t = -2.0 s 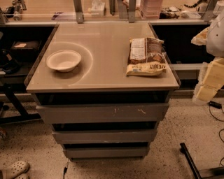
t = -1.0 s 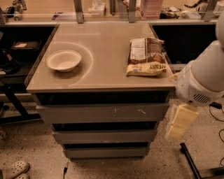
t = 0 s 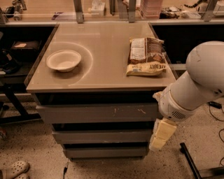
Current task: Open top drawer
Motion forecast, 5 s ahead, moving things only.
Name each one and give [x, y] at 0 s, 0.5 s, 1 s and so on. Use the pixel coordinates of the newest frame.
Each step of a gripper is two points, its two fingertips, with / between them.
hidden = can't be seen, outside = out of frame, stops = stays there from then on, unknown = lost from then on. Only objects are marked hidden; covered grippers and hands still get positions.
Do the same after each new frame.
grey top drawer: [103, 108] [103, 108] [103, 108] [103, 108] [103, 108] [103, 108] [103, 108] [103, 109] [103, 110] [103, 111] [102, 113]
robot gripper with yellow fingers: [154, 96]/[154, 149] [148, 103]/[146, 154] [142, 107]/[140, 154] [141, 103]/[138, 147] [140, 99]/[137, 140] [139, 100]/[136, 138] [139, 101]/[135, 136] [138, 103]/[135, 129] [138, 105]/[135, 123] [137, 107]/[135, 118] [137, 113]/[136, 121]

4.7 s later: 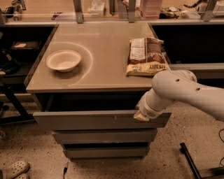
grey top drawer: [103, 112] [102, 114] [102, 117] [103, 120] [103, 121] [103, 121] [103, 123] [103, 125] [103, 126] [103, 127] [102, 129]
robot gripper with yellow fingers: [137, 107]/[135, 117] [137, 115]/[136, 123] [138, 121]/[138, 129] [140, 127]/[140, 135] [141, 128]/[141, 137] [142, 130]/[141, 138] [143, 133]/[142, 142] [144, 136]/[144, 144] [145, 139]/[145, 148] [146, 142]/[146, 151] [147, 145]/[147, 154]

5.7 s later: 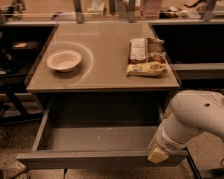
grey top drawer: [102, 132] [102, 134] [102, 135] [102, 135] [102, 135] [102, 137] [101, 137] [101, 139] [101, 140] stops
robot gripper with yellow fingers: [149, 150]/[149, 159] [151, 153]/[151, 163] [152, 155]/[152, 164] [151, 155]/[151, 164] [152, 156]/[152, 166] [152, 157]/[152, 168] [153, 158]/[153, 169] [154, 161]/[154, 172] [155, 164]/[155, 175] [156, 166]/[156, 177] [157, 166]/[157, 177]

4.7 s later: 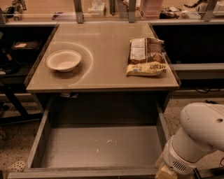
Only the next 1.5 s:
robot gripper with yellow fingers: [156, 167]/[157, 178] [157, 166]/[158, 176] [160, 166]/[160, 172] [175, 158]/[176, 163]

